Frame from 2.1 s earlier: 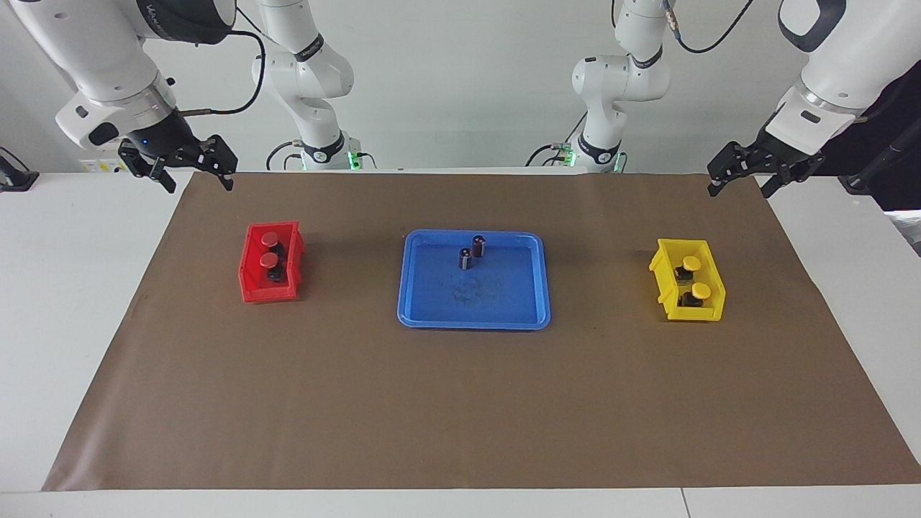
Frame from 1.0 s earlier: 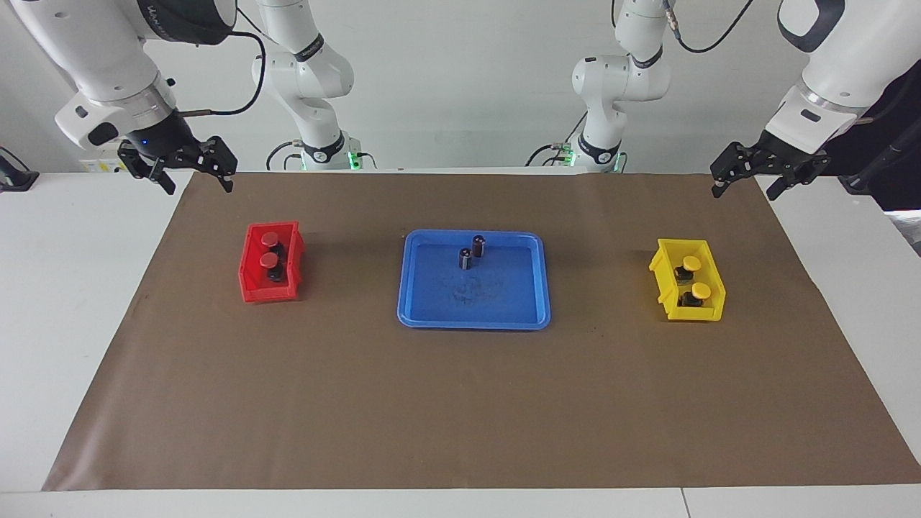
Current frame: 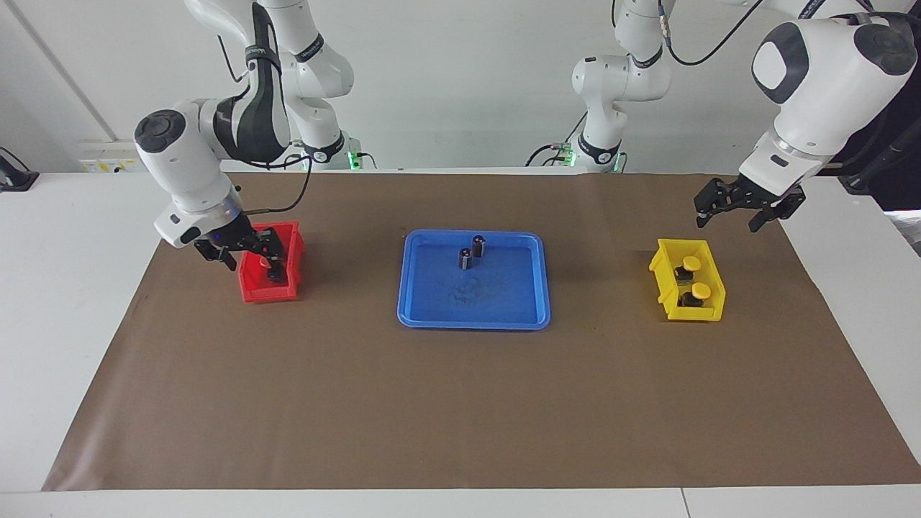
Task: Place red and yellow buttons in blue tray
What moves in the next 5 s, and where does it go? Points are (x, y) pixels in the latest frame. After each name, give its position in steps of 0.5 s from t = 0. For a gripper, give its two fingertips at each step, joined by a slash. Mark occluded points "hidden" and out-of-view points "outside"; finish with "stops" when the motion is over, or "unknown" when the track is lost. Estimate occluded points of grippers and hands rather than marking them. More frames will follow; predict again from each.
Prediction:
red push button: (272, 268) (272, 268) (272, 268) (272, 268) (272, 267) (270, 260) (319, 259) (401, 271) (450, 283) (464, 283) (465, 288)
yellow push button: (695, 295) (695, 295) (695, 295) (695, 295) (695, 295) (695, 295) (697, 295) (710, 274) (689, 246) (613, 250) (574, 272)
robot's left gripper: (703, 224)/(753, 228) (699, 250)/(745, 252) (696, 272)/(739, 273) (697, 289)/(727, 289) (692, 292)/(720, 292) (687, 292)/(714, 291) (692, 293)/(709, 292) (720, 264)/(739, 263) (688, 237)/(709, 235) (610, 245)/(630, 242) (569, 271)/(588, 268)
robot's right gripper: (234, 267)/(272, 265) (248, 271)/(279, 269) (255, 271)/(283, 268) (252, 268)/(280, 265) (258, 268)/(275, 266) (245, 256)/(264, 254) (281, 252)/(302, 251) (395, 271)/(414, 271) (438, 284)/(456, 284) (453, 284)/(470, 283) (451, 289)/(473, 288)

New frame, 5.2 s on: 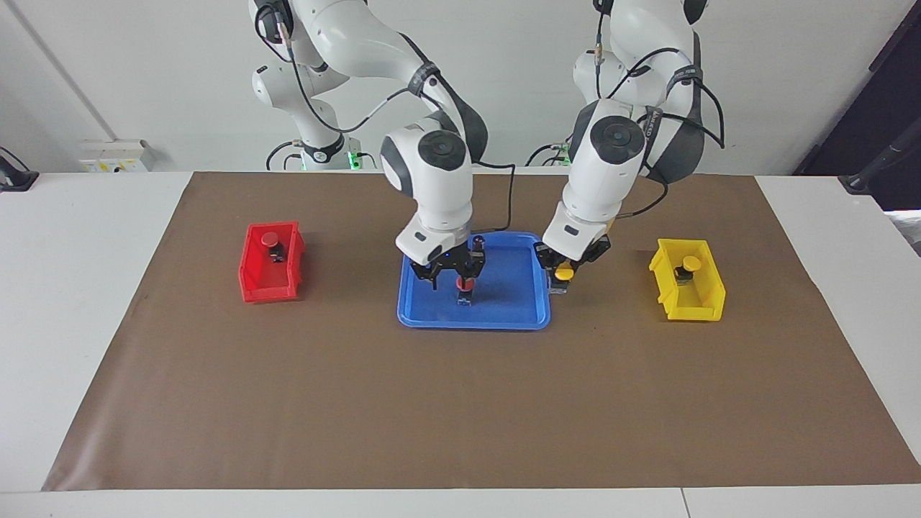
red push button: (273, 246) (273, 246) (273, 246) (273, 246) (273, 246) (273, 246) (273, 246) (273, 246) (268, 242) (313, 246) (396, 260)
yellow push button: (561, 279) (525, 290) (507, 294) stops
robot's left gripper: (556, 274)/(574, 271) (515, 283)/(533, 281) (495, 290)/(512, 288) (494, 293)/(511, 290) (494, 293)/(512, 290) (490, 285)/(519, 280) (528, 271)/(562, 265) (626, 267)/(669, 262) (708, 264)/(747, 264) (691, 276)/(717, 275) (686, 264)/(710, 264)
robot's right gripper: (441, 289)/(467, 288) (314, 259)/(345, 259) (250, 246)/(276, 245) (250, 245)/(274, 242) (254, 249)/(277, 246) (257, 248)/(280, 245) (261, 246)/(283, 243) (264, 245)/(282, 243) (261, 242)/(279, 240) (262, 229)/(282, 227) (403, 264)/(423, 264)

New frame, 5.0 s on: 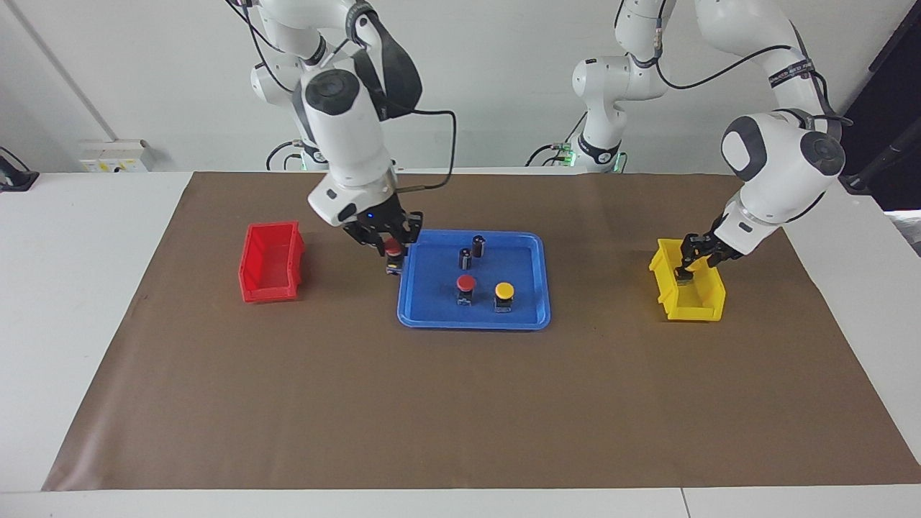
red push button: (393, 258) (425, 284) stops
yellow push button: (688, 268) (688, 268) (688, 268) (690, 267) (685, 266) (601, 282) (539, 289) (528, 295) stops
robot's left gripper: (686, 265)/(710, 265) (685, 266)/(709, 267) (685, 269)/(708, 269) (687, 268)/(703, 268) (697, 257)/(716, 255) (586, 284)/(604, 281) (527, 284)/(544, 280) (520, 296)/(537, 292) (519, 298)/(542, 293) (524, 287)/(552, 280) (574, 263)/(617, 253)
robot's right gripper: (397, 261)/(417, 260) (417, 282)/(435, 282) (418, 286)/(436, 286) (379, 277)/(422, 278) (256, 207)/(308, 215) (156, 170)/(211, 175) (175, 192)/(226, 195) (169, 185)/(221, 188) stops

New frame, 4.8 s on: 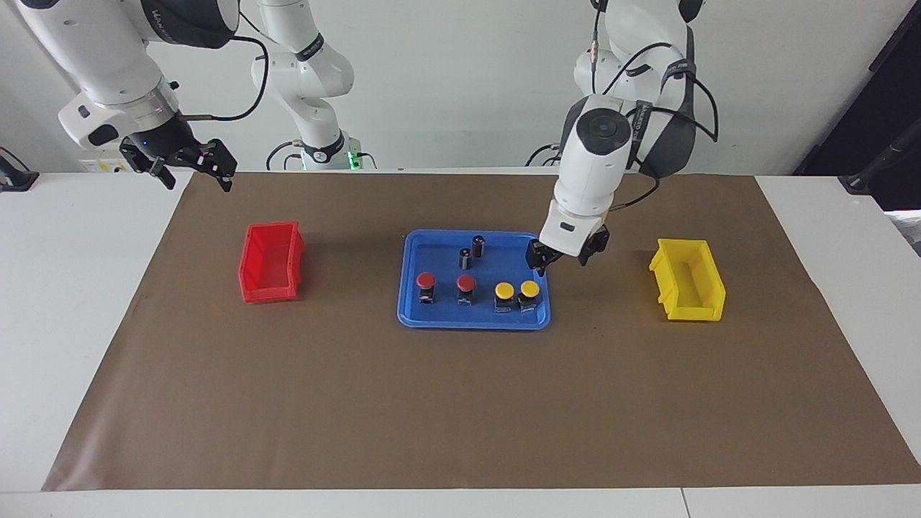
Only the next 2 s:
robot's left gripper: (546, 272)/(585, 262) (639, 253)/(686, 247) (733, 205)/(780, 201) (722, 179)/(771, 177) (685, 161)/(736, 164)

